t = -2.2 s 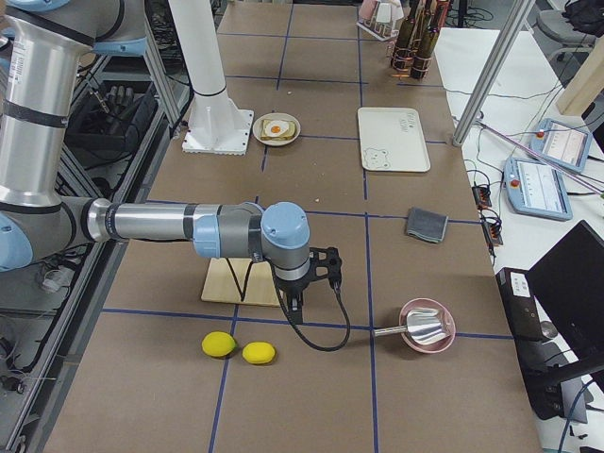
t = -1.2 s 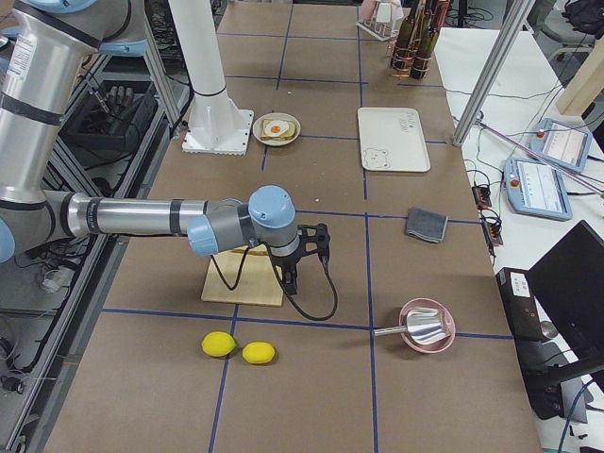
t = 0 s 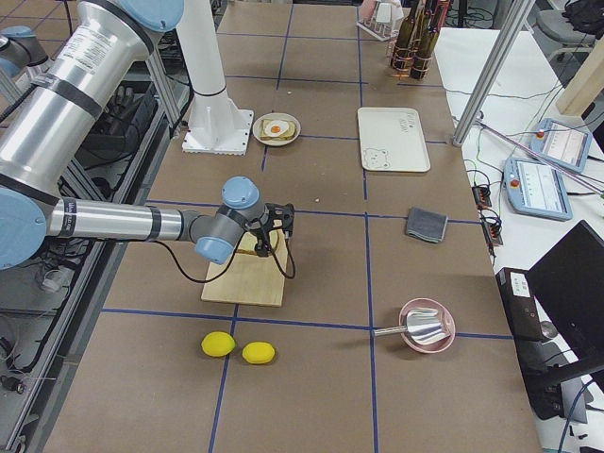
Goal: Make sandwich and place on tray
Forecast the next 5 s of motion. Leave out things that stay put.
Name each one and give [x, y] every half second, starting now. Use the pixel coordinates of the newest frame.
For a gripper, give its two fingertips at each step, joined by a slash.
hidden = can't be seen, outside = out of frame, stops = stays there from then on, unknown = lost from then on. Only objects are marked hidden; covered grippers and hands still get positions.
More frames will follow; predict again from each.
plain bread slice: [258, 243] [258, 243] [258, 243] [258, 243] [258, 243] [260, 224] [263, 196] [267, 171] [271, 150] [275, 129] [276, 123]
robot's right gripper: [272, 226]/[269, 252] [266, 233]/[264, 254] [262, 241]/[260, 260] [258, 244]/[257, 260] [257, 246]/[256, 258] [256, 245]/[256, 248] [258, 208]/[258, 211] [270, 170]/[270, 171] [280, 137]/[280, 138] [276, 126]/[276, 127] [274, 131]/[274, 132]

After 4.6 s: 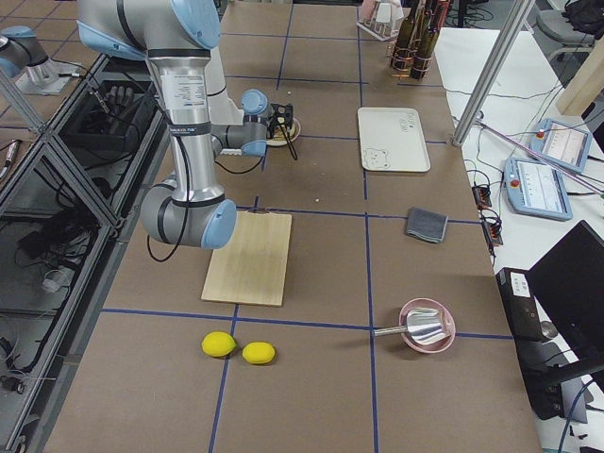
robot's left gripper: outside outside outside outside outside outside outside [341, 21]/[329, 22] [312, 68]/[306, 69] [292, 103]/[290, 104] [286, 113]/[284, 115]
robot's right gripper: [275, 127]/[275, 128] [274, 130]/[274, 131] [276, 127]/[276, 128] [284, 124]/[282, 135] [308, 126]/[304, 145] [330, 169]/[332, 190] [312, 245]/[319, 272] [275, 292]/[279, 324] [269, 299]/[272, 333] stops

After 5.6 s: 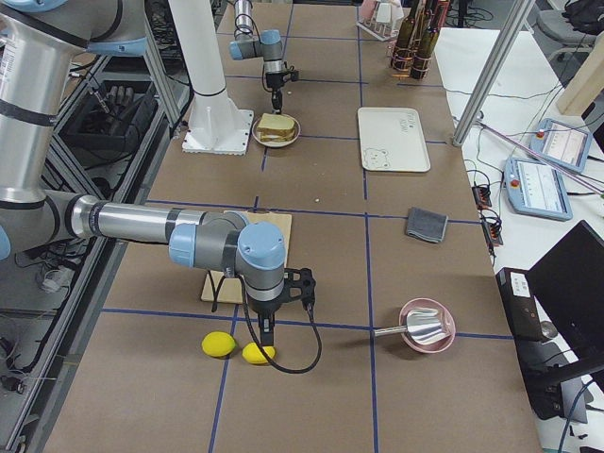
plain bread slice: [277, 123] [306, 119] [336, 115] [367, 112] [392, 118] [392, 123] stops
round plate with bread and fried egg: [276, 131] [306, 128] [337, 124] [369, 121] [395, 127] [395, 132] stops
robot's left gripper: [280, 117]/[279, 118] [281, 115]/[281, 115] [314, 105]/[314, 105] [371, 105]/[371, 105] [397, 110]/[397, 111] [397, 109]/[397, 112] [393, 82]/[388, 91] [376, 36]/[366, 46] [356, 4]/[346, 13] outside outside
robot's right gripper: [267, 306]/[268, 340] [265, 309]/[266, 344] [264, 313]/[264, 349] [263, 316]/[262, 352] [261, 316]/[260, 353] [259, 317]/[258, 353] [265, 310]/[265, 346] [274, 292]/[274, 327] [277, 284]/[278, 317] stops

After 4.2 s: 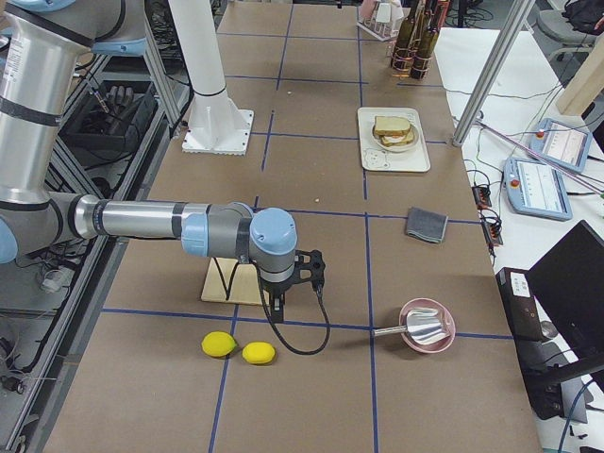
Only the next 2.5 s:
robot's left gripper: outside/[339, 6] outside stops
robot's right gripper: [277, 283]/[278, 316] [277, 283]/[279, 316] [271, 288]/[272, 321] [268, 291]/[268, 324] [265, 296]/[264, 329] [263, 297]/[262, 331]

